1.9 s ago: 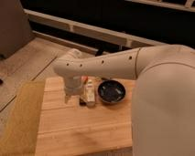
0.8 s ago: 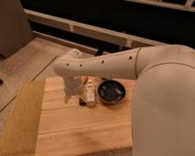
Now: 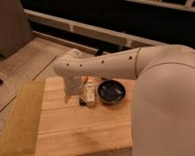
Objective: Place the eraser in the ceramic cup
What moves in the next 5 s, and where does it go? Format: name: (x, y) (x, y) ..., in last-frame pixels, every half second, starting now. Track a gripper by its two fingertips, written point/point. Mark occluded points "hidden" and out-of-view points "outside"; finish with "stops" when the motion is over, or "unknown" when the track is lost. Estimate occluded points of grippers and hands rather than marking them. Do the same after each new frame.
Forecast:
robot's right gripper: (68, 103)/(87, 101) (68, 101)/(87, 98) (73, 76)/(89, 69) (67, 77)/(81, 69) (67, 80)/(81, 73) (67, 82)/(80, 73) (65, 84)/(79, 78) (68, 92)/(82, 86) (70, 96)/(84, 91) (72, 96)/(86, 92) (76, 96)/(90, 92)

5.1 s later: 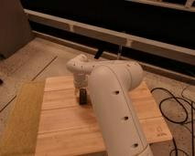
black eraser: (83, 97) (83, 97) (83, 97) (78, 87) (88, 70) (88, 71) (96, 64) (99, 62) (98, 60) stops
robot's right gripper: (76, 96)/(90, 92) (76, 95)/(87, 92) (82, 93)/(83, 93) (77, 82)/(79, 82) (87, 67)/(88, 67) (88, 66)/(89, 66) (94, 60)/(95, 60) (97, 57)/(98, 57) (98, 53)/(99, 53) (95, 54)/(96, 53) (95, 55)/(96, 54)

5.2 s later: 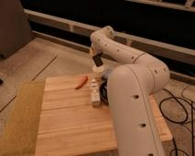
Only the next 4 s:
black eraser: (97, 60) (95, 61) (96, 61) (96, 62) (96, 63) (96, 64) stops
robot's right gripper: (95, 55)/(96, 55) (92, 56)/(93, 56) (94, 57)/(94, 57) (94, 58)/(95, 57) (94, 58)/(95, 58) (94, 60)/(95, 59) (95, 60)/(96, 60) (91, 63)/(99, 59) (88, 63)/(102, 57)

